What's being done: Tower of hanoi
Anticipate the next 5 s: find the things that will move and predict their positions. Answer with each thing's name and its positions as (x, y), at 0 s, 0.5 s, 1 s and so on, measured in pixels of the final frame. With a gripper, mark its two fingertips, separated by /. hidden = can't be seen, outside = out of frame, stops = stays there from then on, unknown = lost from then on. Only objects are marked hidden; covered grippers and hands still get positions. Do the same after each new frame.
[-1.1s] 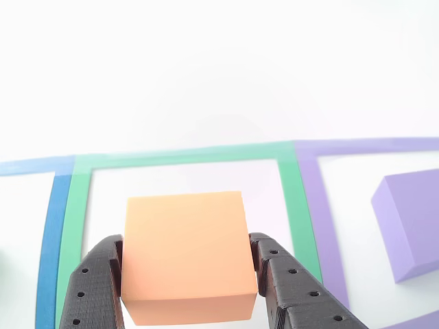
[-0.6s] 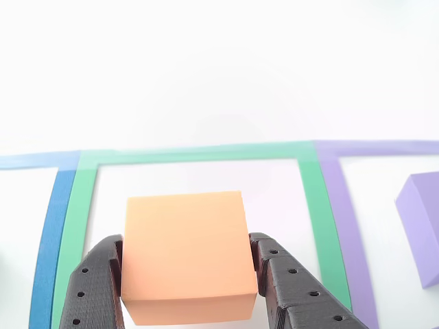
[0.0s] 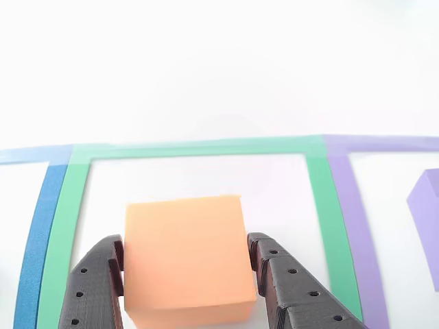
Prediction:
orange cube: (189, 263) (187, 297) (208, 287) (264, 211) (313, 170) (348, 192) (360, 248) (382, 287) (403, 301) (424, 323) (433, 324)
small blue cube: hidden hidden hidden hidden (163, 120) (191, 125) (138, 176) (122, 208) (118, 216) (150, 253) (186, 258)
black robot gripper: (117, 238)/(252, 236) (89, 241)/(252, 236) (99, 243)/(252, 236) (169, 240)/(252, 236) (202, 239)/(252, 236) (160, 239)/(252, 236) (58, 246)/(252, 236) (47, 247)/(252, 236) (47, 247)/(252, 236) (47, 247)/(252, 236) (64, 245)/(252, 236)

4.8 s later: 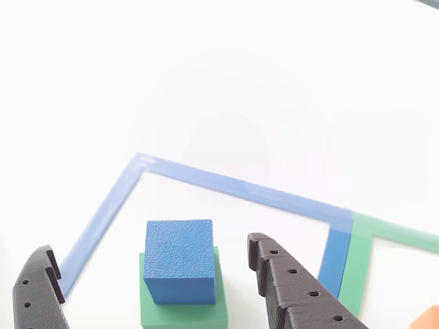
orange cube: (432, 324) (435, 324) (436, 325) (436, 325) hidden hidden hidden (149, 219) (72, 257) (26, 321) hidden
small blue cube: (180, 261) (196, 253) (213, 253) stops
black robot gripper: (47, 247)/(252, 236) (88, 241)/(252, 236) (156, 236)/(252, 236) (174, 236)/(253, 236) stops

